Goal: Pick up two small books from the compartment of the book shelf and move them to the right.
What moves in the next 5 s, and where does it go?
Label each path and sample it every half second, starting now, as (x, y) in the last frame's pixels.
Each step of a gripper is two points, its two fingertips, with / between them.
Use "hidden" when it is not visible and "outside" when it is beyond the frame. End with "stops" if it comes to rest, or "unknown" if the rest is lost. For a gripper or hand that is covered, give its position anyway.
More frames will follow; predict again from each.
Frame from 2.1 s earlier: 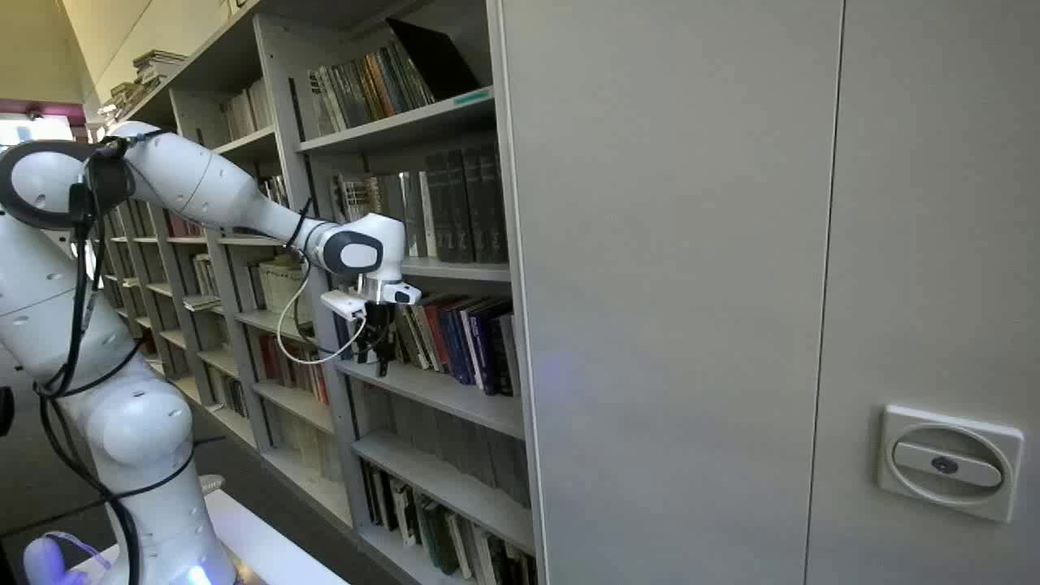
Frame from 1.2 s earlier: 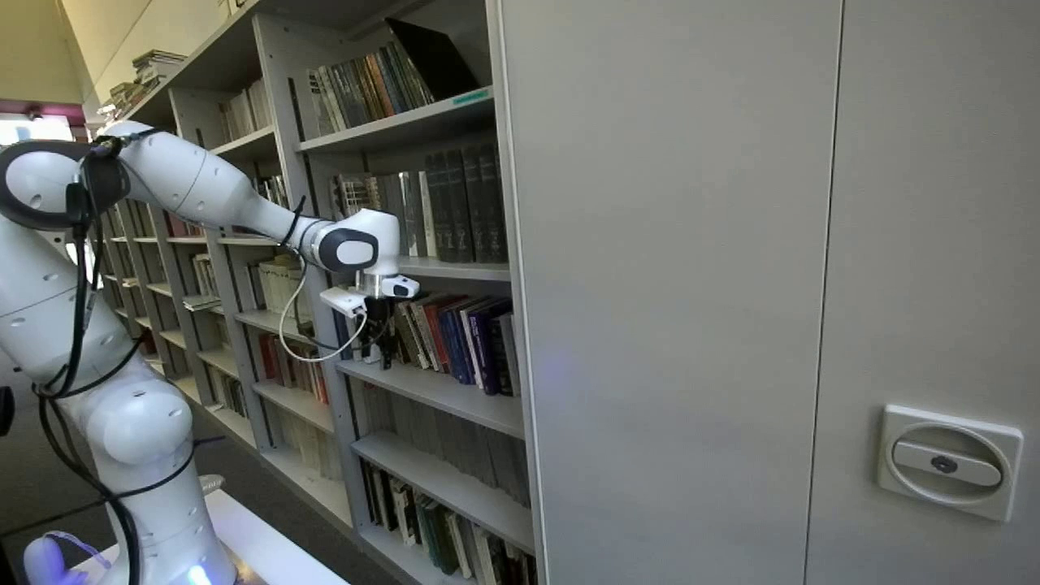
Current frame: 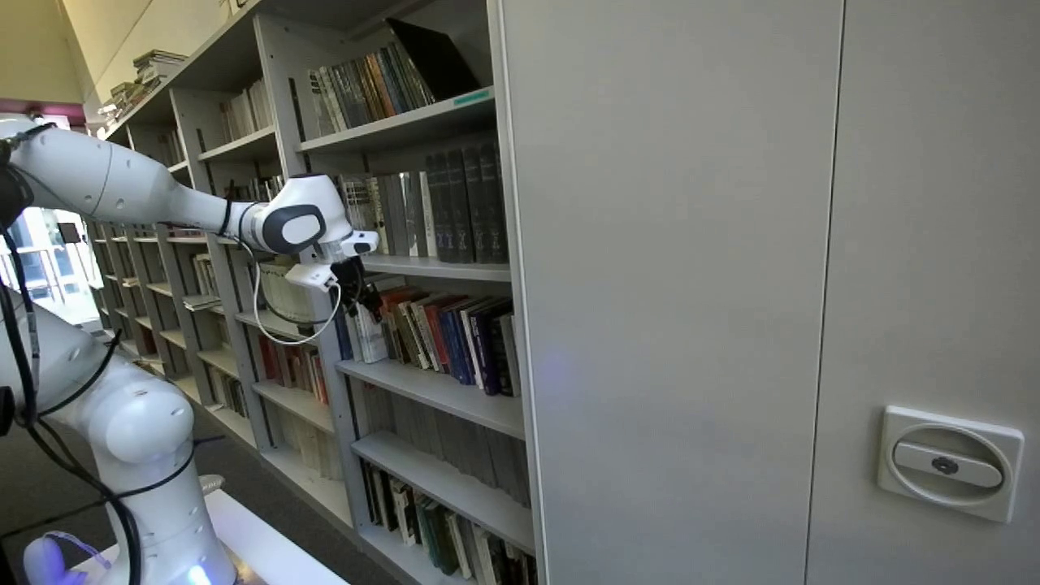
gripper: (379, 321)/(357, 315) (381, 311)/(358, 307) (359, 278)/(332, 279) (340, 259)/(310, 260) (340, 259)/(311, 260) (318, 246)/(289, 247) (325, 230)/(299, 233) (329, 226)/(303, 228) (333, 227)/(307, 228) (341, 219)/(315, 221) (356, 215)/(332, 217)

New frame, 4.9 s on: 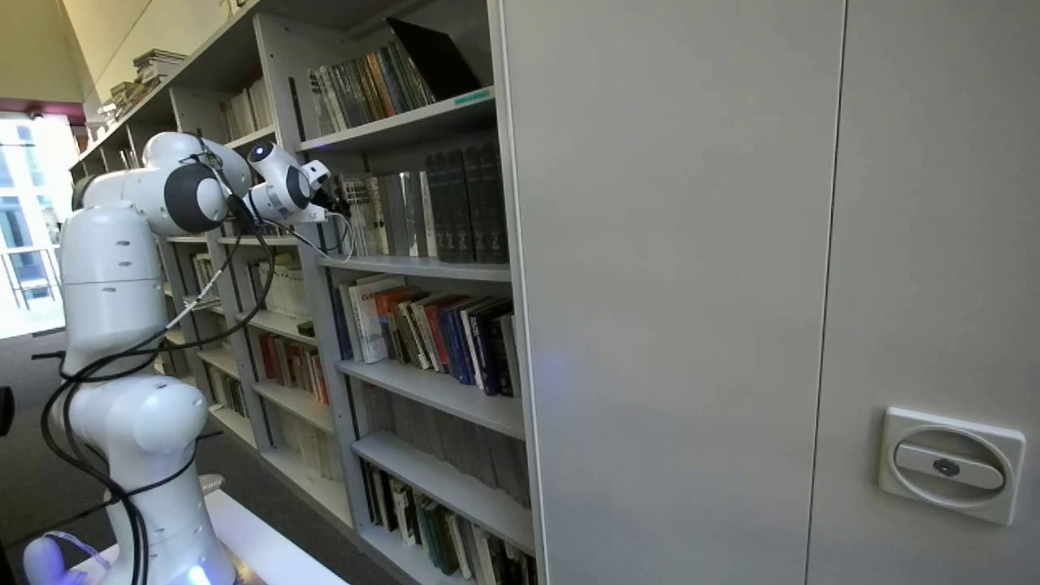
gripper: (350, 215)/(325, 218) (369, 213)/(349, 214) (371, 215)/(352, 217) (373, 212)/(355, 214) (371, 211)/(353, 214) (376, 210)/(359, 212) (374, 210)/(364, 211) (367, 211)/(365, 211) (359, 212)/(358, 212) (346, 213)/(344, 214) (339, 208)/(337, 208)

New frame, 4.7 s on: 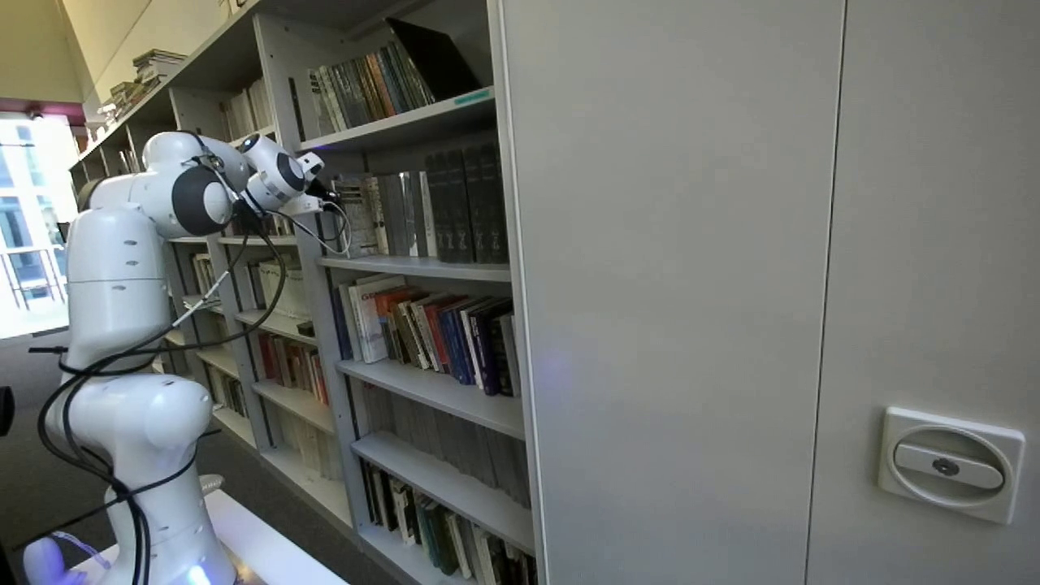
thin white book: (367, 213) (366, 213) (366, 213) (366, 214) (367, 215) (378, 213) (392, 216) (396, 212) (401, 207) (406, 202) (416, 206)
gripper: (344, 212)/(342, 213) (339, 204)/(338, 205) (344, 204)/(343, 204) (348, 210)/(347, 210) (343, 208)/(342, 208) (354, 207)/(353, 207) (367, 211)/(366, 211) (371, 209)/(370, 209) (377, 199)/(376, 200) (380, 196)/(379, 196) (391, 201)/(390, 201)

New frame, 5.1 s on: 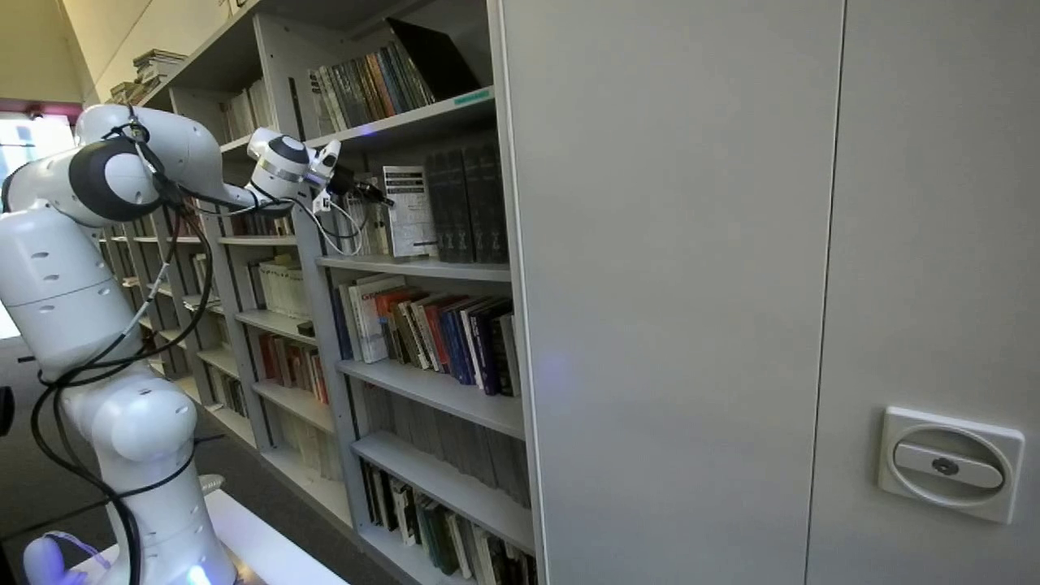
thin white book: (419, 208) (424, 214) (429, 213) (435, 211) (440, 209) (445, 207) (450, 205) (451, 208) stops
gripper: (394, 204)/(393, 204) (399, 208)/(398, 209) (403, 206)/(402, 207) (413, 204)/(412, 204) (415, 205)/(414, 205) (418, 204)/(417, 204) (428, 198)/(428, 199) (431, 204)/(431, 204) (431, 205)/(430, 205) stops

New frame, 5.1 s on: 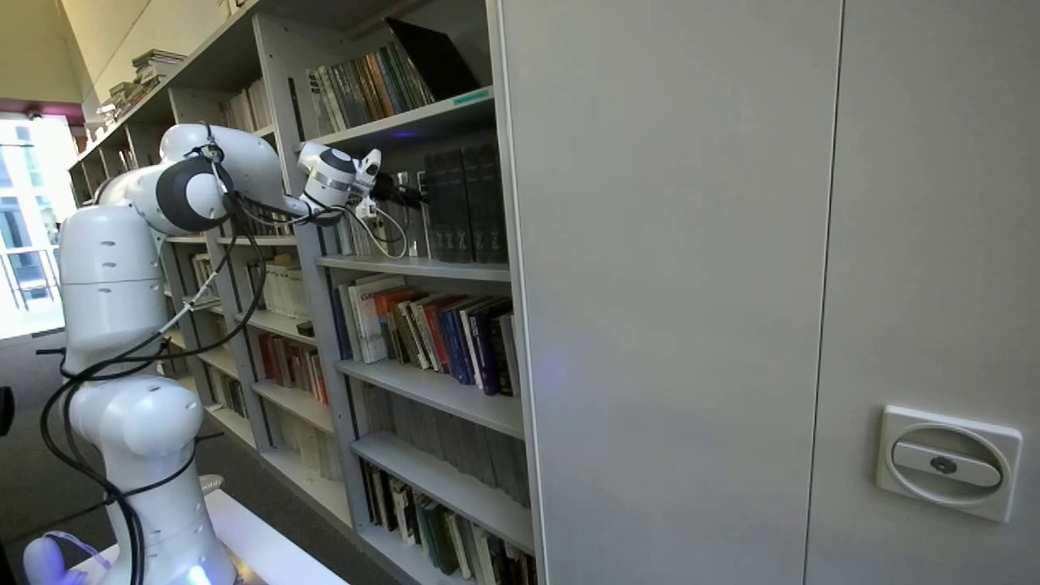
gripper: (431, 203)/(421, 206) (405, 210)/(390, 213) (369, 205)/(349, 210) (352, 199)/(328, 205) (355, 200)/(332, 206) (354, 201)/(331, 207) (346, 212)/(323, 218) (345, 208)/(322, 215) (350, 207)/(329, 213) (356, 203)/(338, 208) (360, 202)/(344, 208)

